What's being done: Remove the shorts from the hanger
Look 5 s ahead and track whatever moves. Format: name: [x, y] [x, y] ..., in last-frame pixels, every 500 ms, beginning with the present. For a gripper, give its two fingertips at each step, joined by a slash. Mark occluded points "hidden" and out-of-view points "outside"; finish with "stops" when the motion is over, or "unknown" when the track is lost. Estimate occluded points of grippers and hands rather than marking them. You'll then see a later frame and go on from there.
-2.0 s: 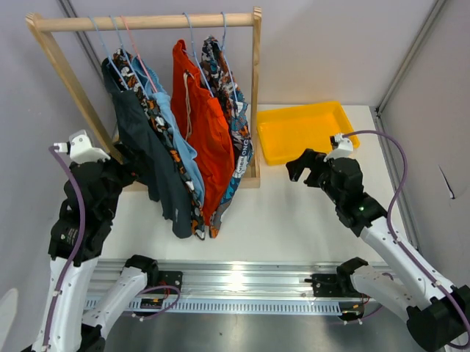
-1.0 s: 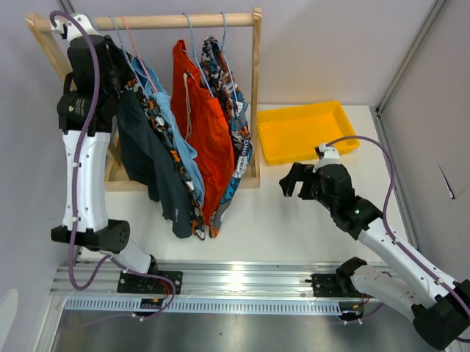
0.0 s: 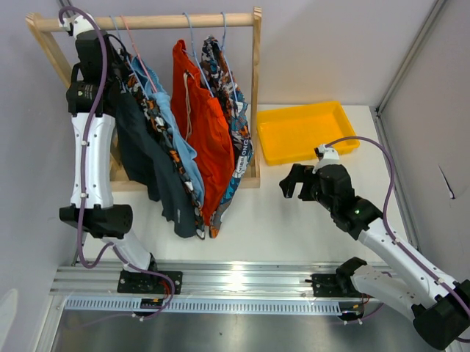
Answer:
dark grey shorts: [150, 153] [147, 154] [122, 145] [126, 148] [128, 150] [135, 168] [145, 181] [149, 203] [179, 213] [295, 199] [326, 132]
orange camouflage shorts: [163, 141] [162, 144] [160, 151] stops
blue wire hanger: [114, 65] [109, 66] [78, 65] [91, 74] [90, 80] [90, 110] [97, 139] [111, 188] [113, 197] [102, 167] [96, 127]
blue wire hanger: [131, 66] [129, 68] [127, 75] stops
pink wire hanger: [141, 62] [140, 64] [137, 71] stops
robot's left gripper: [116, 67]/[117, 66] [113, 66]/[113, 66] [78, 60]/[78, 60] [92, 73]/[92, 73] [90, 78]/[90, 78] [89, 89]/[89, 89] [92, 102]/[92, 102] [109, 165]/[109, 165] [108, 175]/[108, 175] [101, 154]/[101, 154] [88, 97]/[88, 97]
robot's right gripper: [281, 183]/[305, 183] [282, 181]/[306, 181] [256, 129]/[284, 122] [132, 202]/[161, 175] [123, 187]/[134, 178] [141, 227]/[141, 227] [157, 233]/[157, 233] [137, 173]/[137, 173] [193, 227]/[193, 227] [318, 83]/[318, 83] [338, 36]/[338, 36]

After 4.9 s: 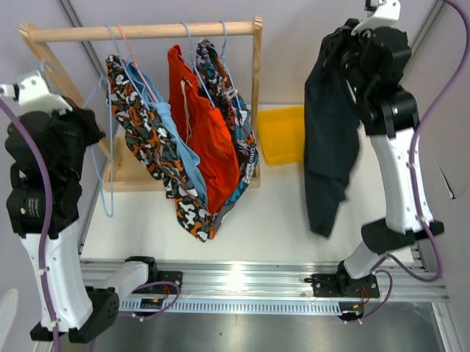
dark grey shorts: [331, 132] [312, 131] [303, 134] [301, 140] stops
orange camouflage shorts: [158, 150] [158, 150] [158, 150] [158, 150] [158, 150] [158, 150] [158, 150] [162, 152] [161, 152] [157, 150] [146, 145]
light blue shorts: [170, 135] [170, 135] [170, 135] [170, 135] [170, 135] [170, 135] [170, 135] [175, 131] [174, 133] [169, 138] [167, 144]
blue wire hanger: [95, 133] [98, 112] [95, 98] [90, 90] [88, 92] [84, 89] [81, 83] stops
blue wire hanger: [128, 75] [128, 75] [128, 75] [128, 75] [128, 75] [128, 75] [128, 75] [130, 74] [129, 73] [127, 71] [110, 61]
robot's left gripper: [92, 110]/[92, 110] [95, 84]/[95, 84] [99, 67]/[99, 67] [82, 67]/[82, 67] [85, 76]/[85, 76] [74, 106]/[97, 95] [83, 101]/[103, 91] [131, 99]/[148, 92] [133, 97]/[149, 90] [141, 94]/[142, 94] [128, 80]/[128, 80]
robot's right gripper: [329, 38]/[329, 38] [327, 52]/[327, 52] [287, 136]/[305, 145] [283, 142]/[301, 149] [277, 149]/[295, 155] [279, 150]/[298, 155] [284, 153]/[304, 157] [287, 159]/[309, 163] [289, 161]/[310, 164] [291, 162]/[312, 166] [270, 152]/[294, 150]

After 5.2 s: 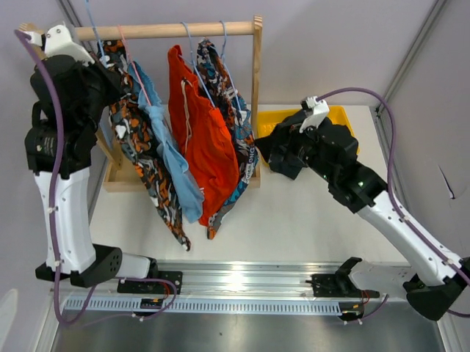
orange camouflage shorts: [142, 142] [134, 142] [135, 145] [138, 155] [146, 177] [150, 189] [194, 218] [264, 256] [280, 250] [284, 246] [285, 244]
blue wire hanger: [103, 57] [103, 57] [100, 64] [100, 82] [108, 121] [109, 147] [110, 126] [114, 79] [106, 75] [103, 78] [99, 88]
robot's left gripper: [117, 75]/[117, 75] [116, 83]/[116, 83] [114, 92]/[114, 92] [113, 100]/[113, 100] [113, 108]/[113, 108] [120, 155]/[120, 155] [108, 129]/[108, 129] [129, 82]/[129, 82] [105, 76]/[105, 76] [111, 76]/[111, 76] [102, 95]/[102, 95]
robot's right gripper: [257, 140]/[281, 133] [152, 183]/[179, 158] [114, 185]/[138, 165] [144, 210]/[144, 210] [150, 221]/[150, 221] [150, 143]/[150, 143] [209, 231]/[209, 231] [290, 192]/[290, 192] [293, 197]/[293, 197] [298, 192]/[298, 192] [298, 191]/[298, 191]

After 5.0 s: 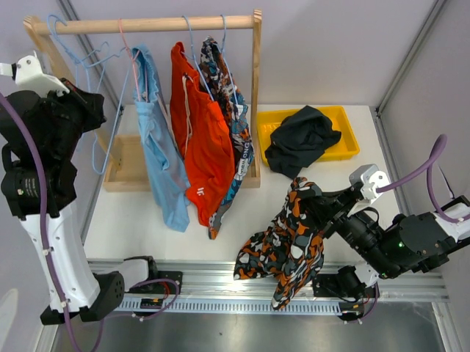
orange camouflage shorts: [285, 244] [286, 244] [286, 241] [286, 235] [280, 203] [288, 122] [297, 128] [294, 136] stops
light blue shorts: [161, 147] [162, 147] [162, 147] [162, 147] [162, 147] [162, 147] [162, 147] [162, 147] [162, 147] [162, 147] [164, 135]
blue wire hanger: [84, 77] [84, 73] [88, 72] [94, 75] [91, 76] stops
blue wire hanger: [99, 88] [101, 84] [105, 72] [106, 75] [99, 76] stops
pink wire hanger: [137, 69] [138, 69] [138, 69] [138, 69] [138, 69] [138, 69] [138, 69] [138, 69] [138, 69] [139, 66] [147, 51]
robot's left gripper: [101, 95]/[101, 95] [101, 90]/[101, 90] [106, 69]/[106, 69] [111, 86]/[112, 86] [96, 114]/[126, 103] [101, 137]/[132, 129] [107, 143]/[137, 136] [97, 112]/[129, 103] [117, 82]/[145, 73] [145, 75]/[146, 75] [149, 61]/[149, 61]
robot's right gripper: [298, 191]/[298, 191] [300, 192]/[300, 192] [303, 187]/[303, 187] [282, 177]/[282, 177] [292, 126]/[292, 126] [317, 30]/[317, 30] [337, 44]/[337, 44] [308, 112]/[328, 121] [329, 116]/[353, 124] [324, 142]/[349, 148] [309, 139]/[337, 138]

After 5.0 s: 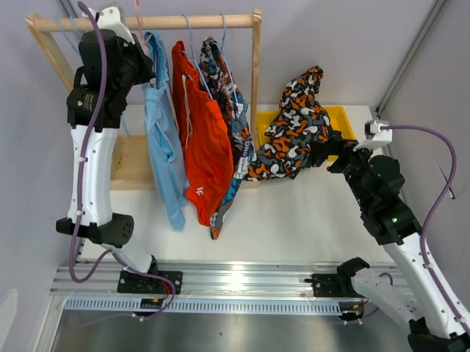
light blue shorts: [164, 135] [159, 137] [156, 144] [153, 157] [164, 172] [180, 188] [202, 201] [290, 230] [316, 193] [297, 179] [302, 155]
blue wire hanger: [88, 76] [88, 76] [88, 75] [85, 74] [87, 71] [84, 71] [83, 72] [84, 71] [78, 75] stops
blue wire hanger: [101, 75] [97, 75] [95, 75] [92, 74] [95, 71] [92, 71] [91, 72] [91, 71] [82, 75] stops
pink wire hanger: [147, 51] [137, 58] [134, 73] [131, 97] [132, 111] [129, 160] [126, 163] [132, 107] [149, 63] [151, 65] [152, 72]
robot's left gripper: [150, 61]/[150, 61] [137, 67]/[137, 67] [135, 84]/[135, 84] [132, 99]/[132, 99] [135, 98]/[135, 98] [134, 149]/[134, 149] [124, 159]/[124, 159] [127, 98]/[127, 98] [149, 50]/[149, 50] [153, 65]/[153, 65] [131, 80]/[158, 73]
robot's right gripper: [312, 141]/[339, 142] [172, 169]/[202, 143] [123, 186]/[151, 164] [143, 180]/[144, 180] [161, 242]/[161, 242] [169, 162]/[170, 162] [191, 206]/[191, 206] [312, 98]/[313, 98] [309, 130]/[310, 130] [326, 109]/[326, 109] [333, 77]/[334, 77]

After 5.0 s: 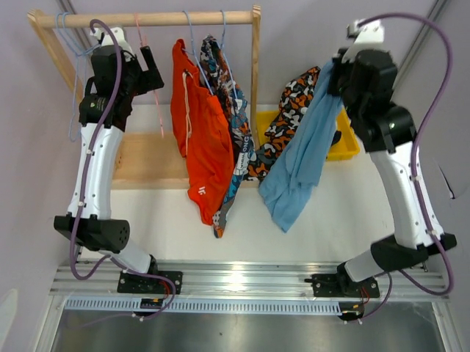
light blue shorts: [303, 154] [329, 114] [312, 142] stops
red-orange shorts: [202, 138] [202, 138] [202, 138] [202, 138] [202, 138] [201, 136] [196, 131] [185, 130] [181, 135] [184, 154] [196, 185]
blue wire hanger: [84, 73] [88, 73] [92, 72] stops
blue wire hanger: [198, 61] [198, 61] [198, 61] [198, 61] [198, 61] [198, 59] [189, 53] [170, 52] [162, 60] [151, 88] [156, 132]
robot's left gripper: [130, 81]/[158, 74] [125, 92]/[154, 84] [117, 100]/[147, 92] [156, 84]/[185, 81] [190, 65]/[218, 61] [205, 67]/[205, 67] [194, 54]/[194, 54] [176, 53]/[176, 53] [168, 65]/[168, 65] [156, 69]/[156, 69] [161, 124]/[161, 124]
robot's right gripper: [337, 69]/[337, 69] [365, 14]/[366, 14] [300, 102]/[311, 105] [327, 88]/[353, 98] [331, 126]/[358, 136] [341, 134]/[369, 145] [297, 131]/[326, 126] [171, 169]/[198, 145] [162, 155]/[162, 155] [176, 236]/[176, 236] [198, 159]/[198, 159]

